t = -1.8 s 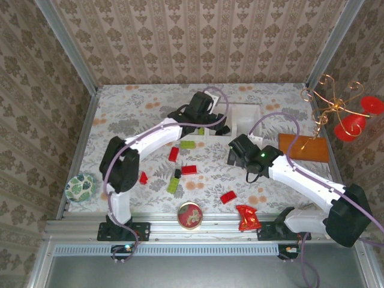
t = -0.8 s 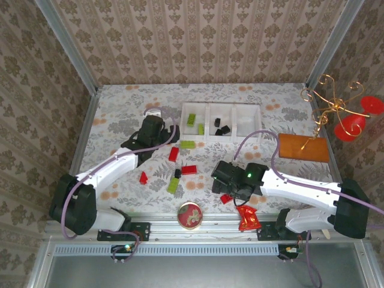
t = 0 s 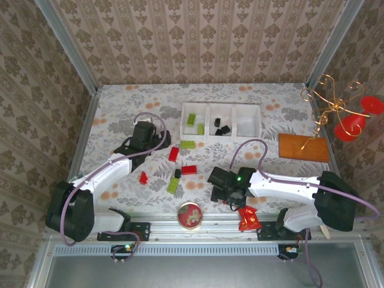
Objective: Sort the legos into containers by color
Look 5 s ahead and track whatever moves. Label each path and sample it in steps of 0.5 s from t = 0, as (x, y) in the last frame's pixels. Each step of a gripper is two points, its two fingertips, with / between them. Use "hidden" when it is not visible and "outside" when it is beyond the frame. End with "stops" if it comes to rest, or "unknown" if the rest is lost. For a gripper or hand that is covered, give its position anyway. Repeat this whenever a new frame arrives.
red lego brick: (228, 197) (228, 196) (228, 196) (227, 197) (226, 197) hidden hidden hidden hidden (245, 128) (245, 128)
robot's left gripper: (145, 139)/(165, 135) (145, 140)/(166, 136) (142, 142)/(162, 138) (141, 142)/(161, 137) (140, 142)/(160, 137) (139, 143)/(159, 137) (138, 144)/(158, 138) stops
robot's right gripper: (217, 199)/(235, 203) (218, 193)/(235, 196) (217, 190)/(233, 192) (221, 195)/(232, 195) (222, 195)/(229, 195) (222, 177)/(229, 177) (240, 144)/(246, 145) (247, 125)/(253, 126) (246, 122)/(252, 122) (244, 123)/(253, 123) (245, 119)/(255, 120)

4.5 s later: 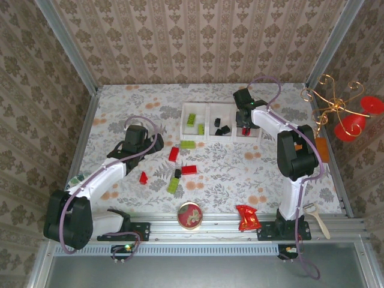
robot's left gripper: (138, 145)/(157, 139) (136, 145)/(156, 138) (134, 147)/(154, 140) (130, 153)/(149, 144) (127, 156)/(146, 146) stops
robot's right gripper: (244, 123)/(253, 123) (245, 119)/(255, 120) (225, 127)/(239, 126) (193, 155)/(207, 151) (178, 171)/(190, 163) (174, 177)/(185, 168) (178, 172)/(186, 165) (177, 166)/(188, 159) (178, 169)/(187, 162) (177, 168)/(186, 162) (181, 164)/(191, 159)

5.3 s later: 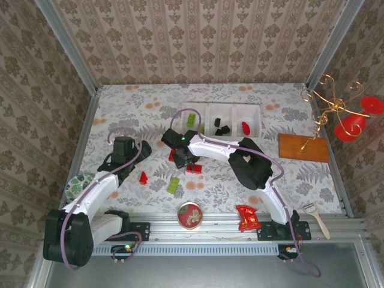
robot's left gripper: (127, 158)/(145, 147) (127, 157)/(145, 146) (127, 157)/(144, 146) (127, 157)/(144, 146) (127, 157)/(144, 146) (126, 158)/(144, 148) (123, 163)/(143, 153) (123, 166)/(143, 157) stops
robot's right gripper: (182, 164)/(190, 160) (183, 163)/(190, 160) (185, 157)/(192, 154) (199, 136)/(206, 134) (216, 123)/(224, 121) (215, 121)/(225, 119) (207, 129)/(228, 124) (191, 162)/(206, 151) (192, 174)/(204, 162) (192, 174)/(202, 164) (193, 172)/(198, 167)

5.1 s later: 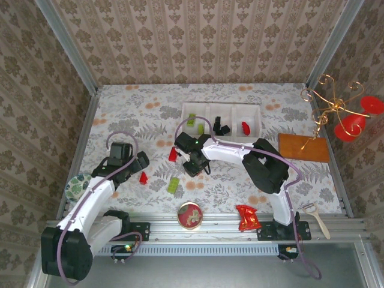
red lego brick: (194, 169) hidden hidden hidden hidden (242, 128) (242, 128) (242, 128) (242, 128) (242, 128) hidden
robot's left gripper: (124, 169)/(143, 159) (124, 169)/(143, 160) (125, 169)/(144, 159) (126, 168)/(145, 159) (126, 166)/(146, 157) (137, 158)/(158, 155) (150, 166)/(170, 168) (161, 178)/(177, 183) (167, 184)/(178, 187) (169, 184)/(175, 187) (181, 149)/(187, 151)
robot's right gripper: (193, 172)/(198, 167) (203, 158)/(208, 155) (229, 132)/(236, 131) (243, 128)/(249, 127) (247, 125)/(253, 125) (245, 125)/(256, 124) (243, 125)/(264, 124) (241, 128)/(264, 127) (246, 122)/(270, 122) (248, 123)/(272, 124) (245, 122)/(268, 123)

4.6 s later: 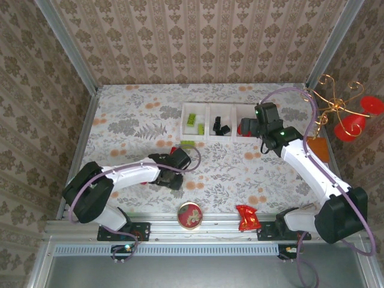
robot's left gripper: (171, 182)/(177, 184) (182, 139)/(187, 140) (188, 116)/(194, 117) (189, 115)/(196, 117) (187, 116)/(198, 118) (168, 109)/(189, 110) (121, 144)/(142, 136) (114, 156)/(134, 146) (115, 158)/(136, 148) stops
robot's right gripper: (247, 124)/(270, 125) (245, 123)/(267, 124) (243, 124)/(265, 127) (242, 126)/(264, 129) (239, 130)/(261, 132) (221, 132)/(244, 134) (190, 144)/(211, 143) (171, 152)/(191, 149) (168, 153)/(185, 150) (168, 156)/(180, 153) (170, 156)/(175, 155)

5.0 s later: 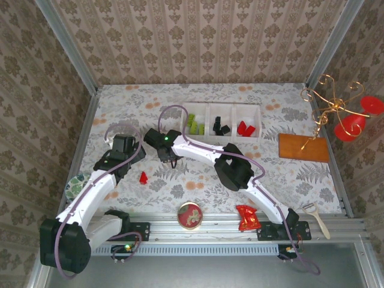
robot's left gripper: (116, 159)/(137, 149) (116, 159)/(136, 149) (115, 160)/(135, 149) (115, 159)/(134, 148) (114, 159)/(134, 148) (115, 159)/(134, 148) (116, 162)/(136, 151) (120, 165)/(140, 156) (127, 172)/(146, 167) (133, 175)/(150, 172) (137, 179)/(151, 176)
robot's right gripper: (170, 156)/(175, 155) (176, 159)/(182, 157) (211, 137)/(218, 137) (249, 131)/(255, 132) (252, 122)/(258, 123) (250, 119)/(256, 119) (248, 120)/(257, 120) (247, 118)/(260, 118) (241, 121)/(263, 123) (249, 127)/(272, 132) (250, 127)/(273, 132)

